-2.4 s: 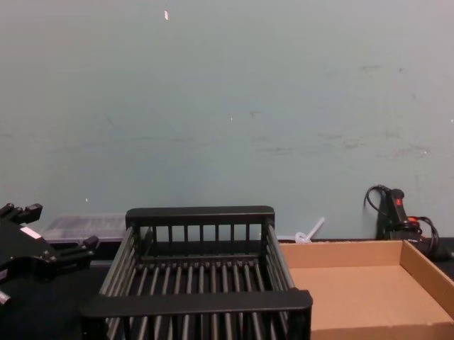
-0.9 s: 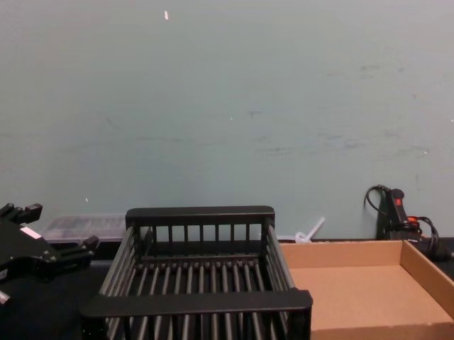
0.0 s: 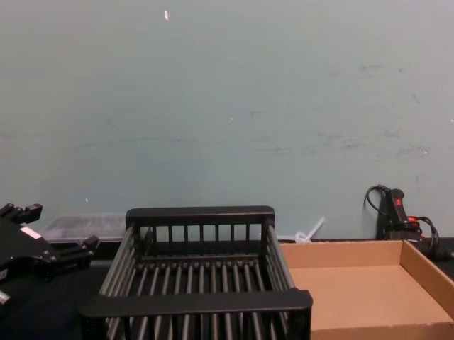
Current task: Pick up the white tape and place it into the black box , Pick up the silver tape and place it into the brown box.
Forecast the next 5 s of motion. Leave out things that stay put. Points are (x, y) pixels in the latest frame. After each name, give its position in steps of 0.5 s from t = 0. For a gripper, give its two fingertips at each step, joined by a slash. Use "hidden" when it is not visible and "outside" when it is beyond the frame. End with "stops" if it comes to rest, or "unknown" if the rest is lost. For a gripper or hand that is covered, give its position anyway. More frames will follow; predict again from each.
white tape roll: hidden hidden hidden hidden hidden (373, 265) (321, 235) (278, 229) (255, 233) (249, 275) (232, 303)
right gripper: outside outside outside outside outside (380, 242)/(386, 234) (330, 213)/(337, 206) (286, 208)/(294, 200) (264, 210)/(271, 203) (258, 212)/(270, 202) (250, 219)/(276, 198)

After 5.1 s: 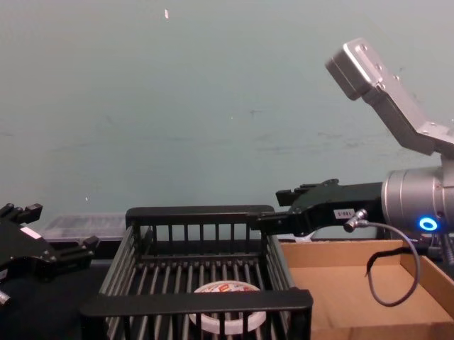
right gripper: (248, 220)/(277, 198) (258, 217)/(297, 186) (319, 247)/(353, 211) (360, 303)/(392, 258) (359, 331)/(390, 319) outside outside outside outside outside outside

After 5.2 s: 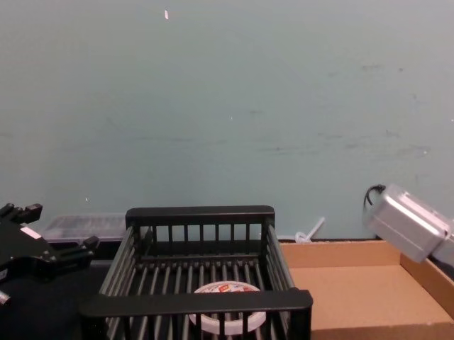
silver tape roll: hidden hidden (358, 330) (364, 311) (371, 292) (374, 289) (372, 301) stops
right gripper: outside outside (358, 317)/(366, 306) (364, 298)/(372, 288) (370, 279)/(379, 271) (370, 270)/(385, 259) (363, 276)/(392, 255) (358, 279)/(397, 252) (372, 253)/(421, 225) (407, 265)/(448, 237) (419, 273)/(453, 245)

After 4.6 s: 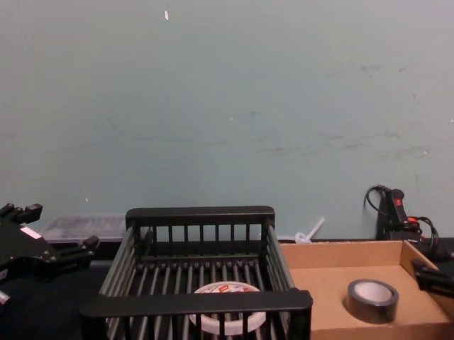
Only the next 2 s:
right gripper: (415, 270)/(453, 242) (420, 273)/(453, 245) (425, 276)/(453, 249) stops

